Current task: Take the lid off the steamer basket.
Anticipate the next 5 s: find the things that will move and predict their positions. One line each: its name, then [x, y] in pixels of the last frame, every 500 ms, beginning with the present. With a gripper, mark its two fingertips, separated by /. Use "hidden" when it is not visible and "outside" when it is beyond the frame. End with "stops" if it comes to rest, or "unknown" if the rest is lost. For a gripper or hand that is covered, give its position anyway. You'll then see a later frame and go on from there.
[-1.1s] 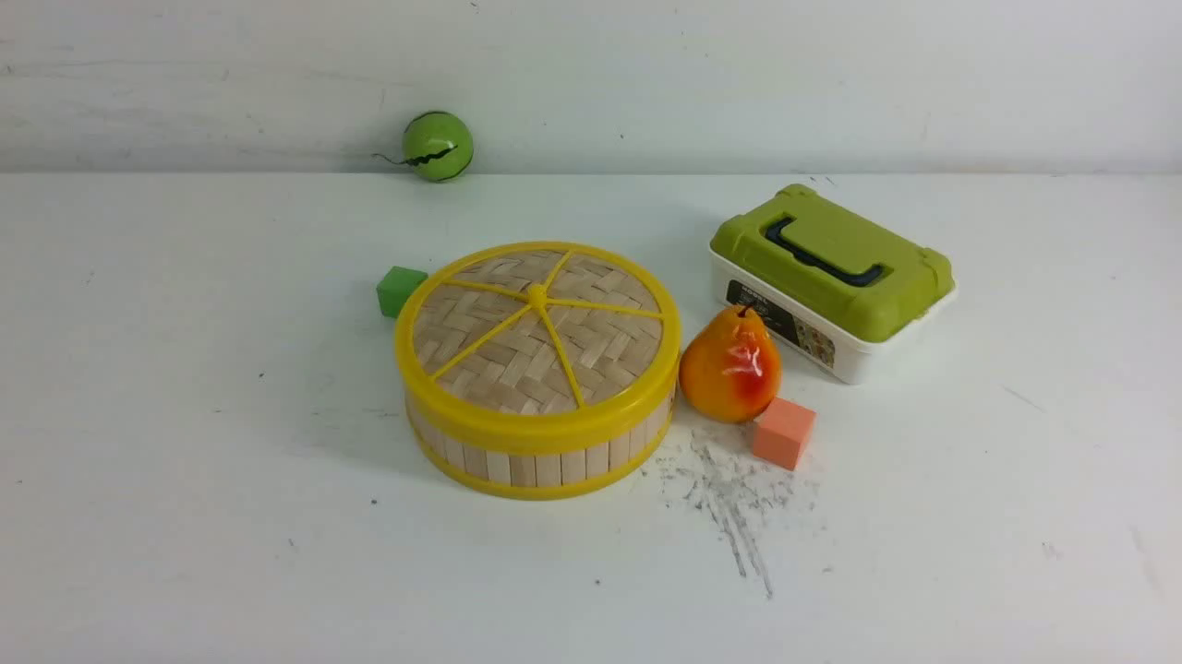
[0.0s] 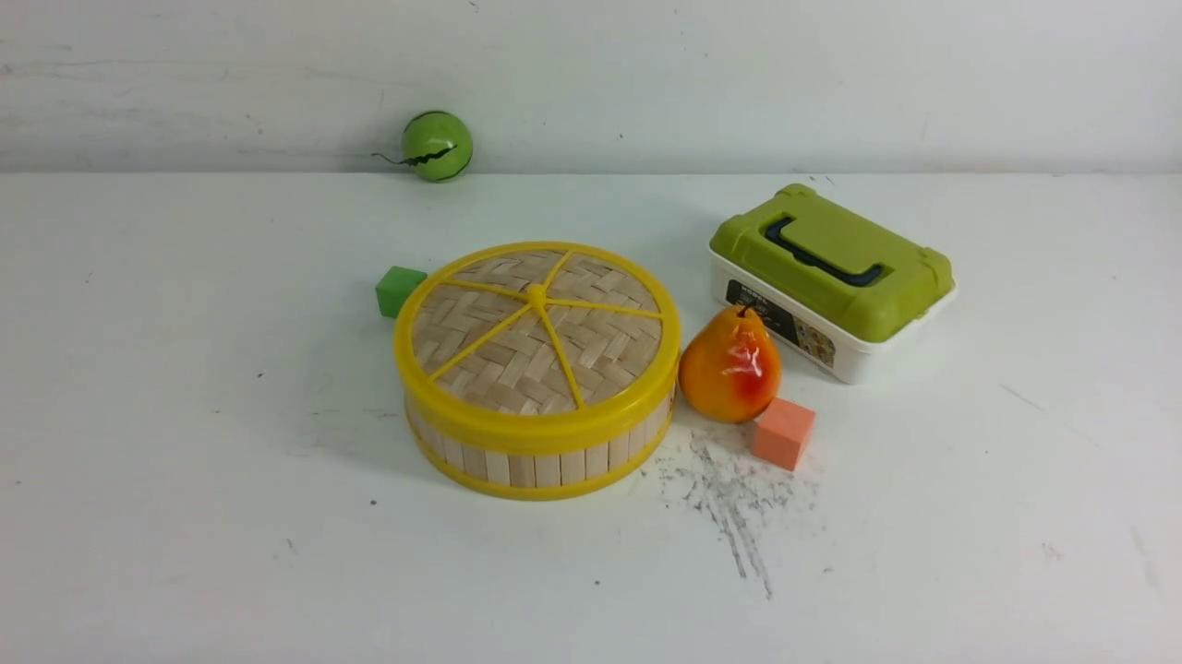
yellow-rimmed woven steamer lid: [537, 339] [537, 339] [537, 339] [537, 339] [537, 339] [537, 339] [537, 339] [539, 341] [541, 345] [396, 263] [250, 182]
robot's left gripper: outside outside outside outside [69, 339]/[69, 339] [311, 318]/[311, 318] [525, 262]/[529, 262] [517, 250]/[561, 257] [521, 280]/[560, 285] [533, 295]/[548, 297] outside

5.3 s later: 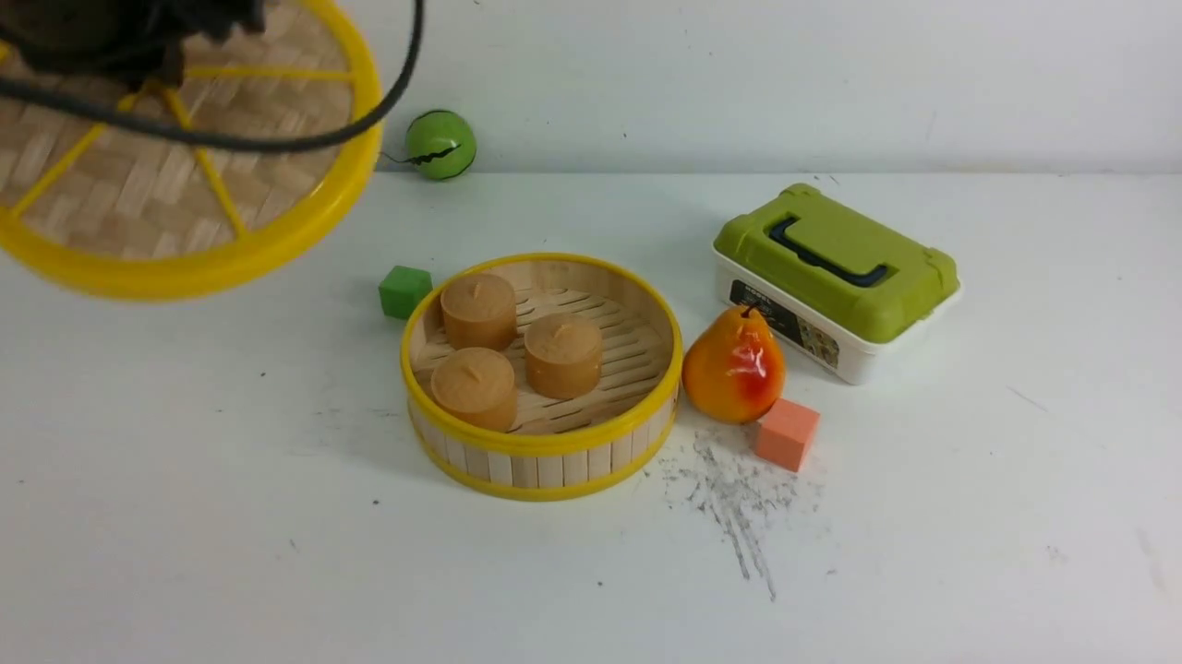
yellow-rimmed woven steamer lid: [163, 133] [166, 347] [220, 427] [231, 443] stops
robot's left gripper: [141, 74]/[165, 75] [189, 362]/[206, 359] [192, 365]/[240, 352] outside outside [20, 646]/[20, 646] outside stops

